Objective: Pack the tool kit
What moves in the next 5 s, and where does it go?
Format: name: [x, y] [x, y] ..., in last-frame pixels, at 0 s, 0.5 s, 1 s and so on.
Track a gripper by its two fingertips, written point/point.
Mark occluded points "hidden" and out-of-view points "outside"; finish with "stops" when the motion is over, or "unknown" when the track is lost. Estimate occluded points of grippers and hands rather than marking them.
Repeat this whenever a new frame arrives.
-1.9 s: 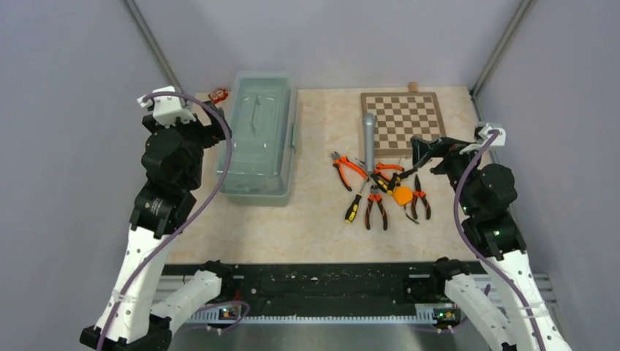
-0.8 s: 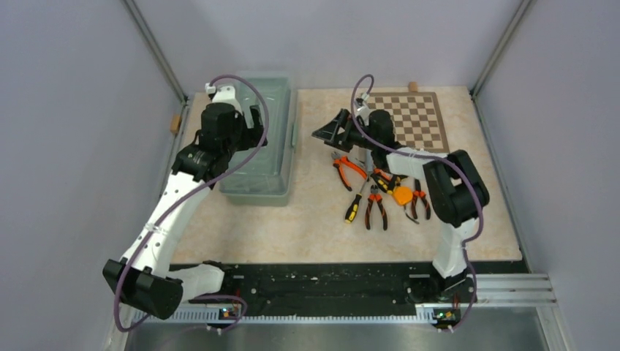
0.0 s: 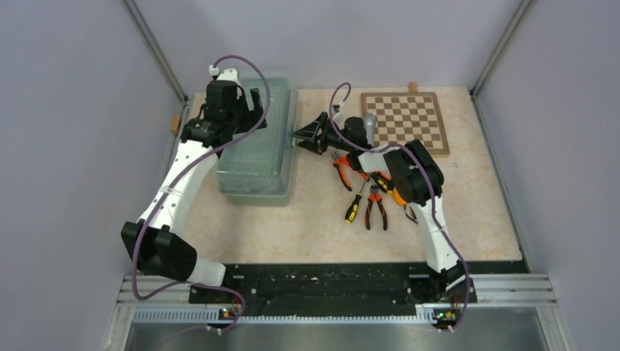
green toolbox with clear lid: [258, 139] [257, 139] [257, 140] [259, 150] [266, 167] [266, 170] [266, 170] [266, 170] [266, 170] [267, 171] [258, 171]
robot's left gripper: [235, 123]/[263, 118] [244, 114]/[267, 110] [254, 115]/[257, 114] [257, 122]/[258, 122] [264, 147]/[266, 147] [264, 148]/[266, 148] [265, 148]/[266, 148] [264, 148]/[266, 148] [264, 148]/[265, 148] [261, 147]/[263, 147] [236, 142]/[238, 142]
robot's right gripper: [292, 135]/[297, 144] [291, 136]/[293, 143] [291, 137]/[293, 143] [294, 143]/[296, 149] [302, 164]/[304, 170] [302, 163]/[303, 171] [302, 165]/[304, 171] [304, 164]/[311, 168] [311, 165]/[318, 168] [316, 158]/[332, 161] [323, 161]/[342, 162]

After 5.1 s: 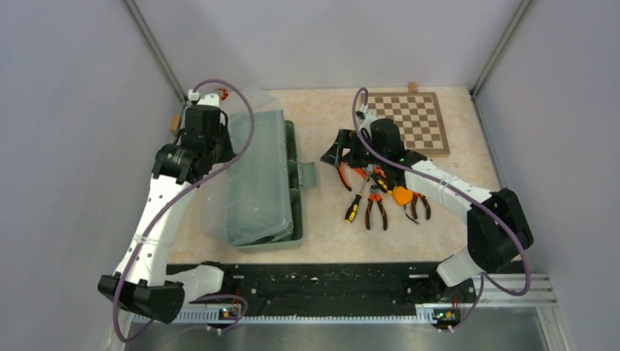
green toolbox with clear lid: [256, 172] [254, 173] [254, 173] [252, 175] [255, 174] [271, 168] [279, 156] [272, 155] [259, 158] [258, 163] [258, 163]
robot's left gripper: [226, 149]/[227, 149] [221, 151]/[222, 151] [219, 153]/[220, 153] [218, 156]/[219, 156] [220, 156]/[222, 156] [235, 146]/[237, 145] [229, 130]/[230, 129] [199, 137]/[209, 128] [147, 120]/[170, 101] [180, 115]/[205, 102] [225, 129]/[250, 124]
robot's right gripper: [322, 159]/[340, 159] [301, 151]/[316, 149] [287, 155]/[298, 153] [278, 147]/[289, 145] [285, 149]/[285, 149] [315, 145]/[315, 145] [330, 138]/[330, 138] [331, 137]/[331, 137] [332, 137]/[332, 137] [331, 137]/[331, 136] [324, 116]/[343, 114]

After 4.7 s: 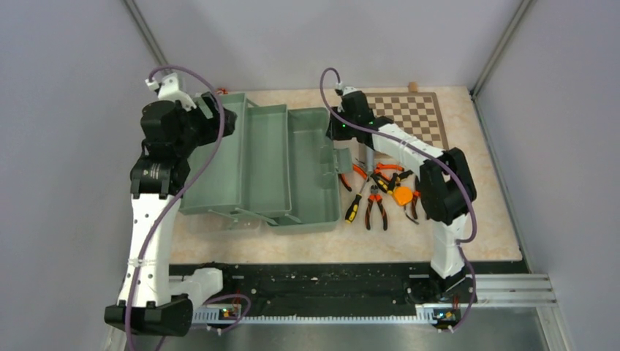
green toolbox with clear lid: [258, 163] [258, 163] [258, 163] [258, 163] [254, 163] [244, 163] [239, 163] stops
large yellow and black screwdriver: [356, 202] [356, 202] [356, 202] [356, 202] [356, 202] [356, 202] [356, 202] [356, 202] [362, 194] [367, 182] [355, 163]
robot's left gripper: [208, 123]/[233, 114] [231, 139]/[256, 136] [224, 137]/[250, 135] [229, 138]/[255, 136] [228, 138]/[254, 136] [229, 138]/[255, 136] [228, 139]/[254, 137] [227, 141]/[253, 138] [228, 142]/[254, 139] [249, 141]/[271, 137] [291, 141]/[309, 140]
robot's right gripper: [327, 134]/[332, 134] [350, 110]/[376, 110] [379, 162]/[405, 165] [339, 188]/[360, 189] [312, 190]/[332, 189] [295, 195]/[315, 194] [335, 178]/[357, 180] [347, 196]/[360, 200] [356, 205]/[361, 206] [370, 182]/[373, 183] [358, 169]/[361, 169]

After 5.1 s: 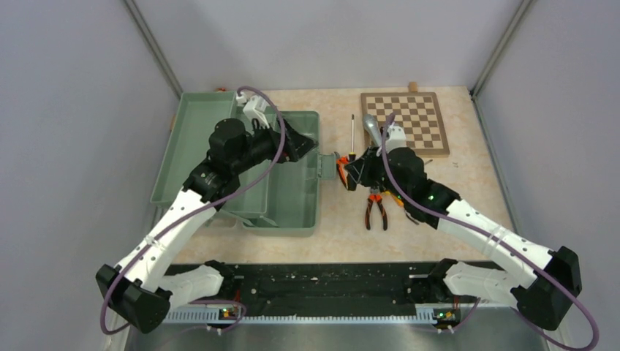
large yellow and black screwdriver: [352, 158] [332, 154] [326, 154] [307, 150] [239, 141] [197, 138] [201, 144] [201, 144] hidden [201, 144] [201, 144]
small yellow and black screwdriver: hidden hidden hidden hidden hidden hidden [394, 176] [394, 176] [394, 176] [393, 171] [361, 157]
silver microphone: [380, 142] [380, 142] [380, 142] [380, 142] [380, 142] [380, 142] [380, 142] [380, 142] [388, 137] [412, 136] [440, 140]
robot's left gripper: [300, 141]/[317, 141] [323, 146]/[340, 147] [331, 134]/[335, 134] [313, 125]/[313, 125] [205, 96]/[205, 96] [192, 123]/[194, 123] [184, 120]/[212, 116] [216, 120]/[241, 118] [268, 139]/[287, 138] [293, 133]/[309, 131] [317, 135]/[331, 132]
robot's right gripper: [349, 165]/[352, 164] [328, 161]/[330, 160] [324, 163]/[326, 162] [319, 166]/[334, 160] [337, 164]/[362, 161] [352, 170]/[379, 168] [381, 172]/[405, 176] [386, 181]/[399, 187] [384, 183]/[388, 185] [390, 177]/[394, 179] [358, 168]/[361, 168]

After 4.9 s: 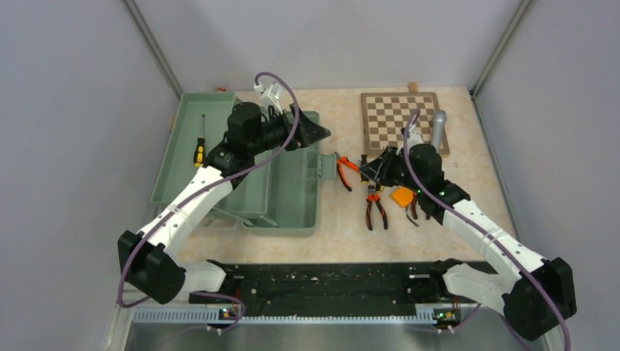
small yellow and black screwdriver: [364, 158] [340, 153] [330, 155] [267, 132] [214, 127] hidden hidden hidden hidden hidden [220, 140]
medium yellow and black screwdriver: [381, 175] [381, 175] [381, 175] [381, 175] [381, 175] [381, 175] [381, 175] [381, 175] [381, 168] [374, 156] [353, 152]
silver microphone: [436, 138] [467, 154] [492, 171] [503, 180] stops
robot's left gripper: [314, 135]/[329, 132] [328, 138]/[342, 134] [339, 137]/[339, 137] [267, 101]/[267, 101] [207, 113]/[207, 113] [204, 125]/[217, 125] [202, 108]/[232, 104] [241, 132]/[262, 126] [277, 141]/[296, 138] [304, 138]/[323, 136] [328, 132]/[347, 133]
robot's right gripper: [361, 168]/[365, 169] [339, 163]/[342, 162] [333, 166]/[336, 165] [335, 168]/[354, 164] [342, 171]/[364, 167] [352, 173]/[375, 172] [376, 178]/[393, 181] [376, 181]/[386, 184] [378, 181]/[381, 182] [376, 159]/[379, 160] [345, 166]/[349, 166]

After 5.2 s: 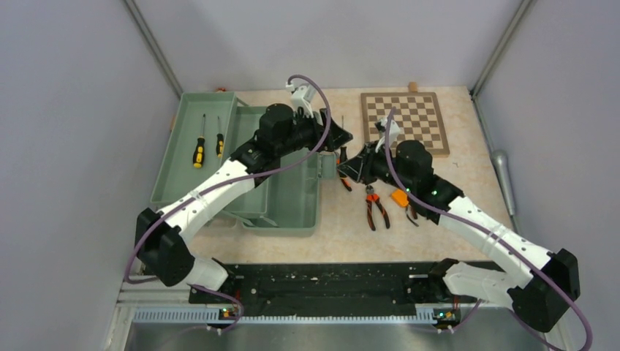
medium yellow and black screwdriver: [343, 151] [329, 149] [258, 133] [207, 139] [209, 144] stops
black-handled screwdriver: hidden [414, 171] [414, 171] hidden hidden hidden hidden hidden hidden [380, 156] [345, 150]
robot's left gripper: [336, 134]/[352, 135] [345, 133]/[345, 133] [256, 113]/[256, 113] [197, 125]/[197, 125] [198, 129]/[212, 128] [197, 123]/[227, 117] [226, 136]/[252, 132] [239, 138]/[264, 136] [257, 135]/[280, 134] [294, 136]/[312, 134] [316, 137]/[334, 130]
robot's right gripper: [339, 165]/[343, 164] [333, 167]/[338, 166] [339, 165]/[363, 161] [357, 162]/[383, 161] [371, 163]/[397, 165] [397, 166]/[418, 173] [400, 176]/[411, 183] [402, 175]/[407, 179] [410, 168]/[415, 171] [380, 165]/[384, 166] [345, 165]/[350, 165]

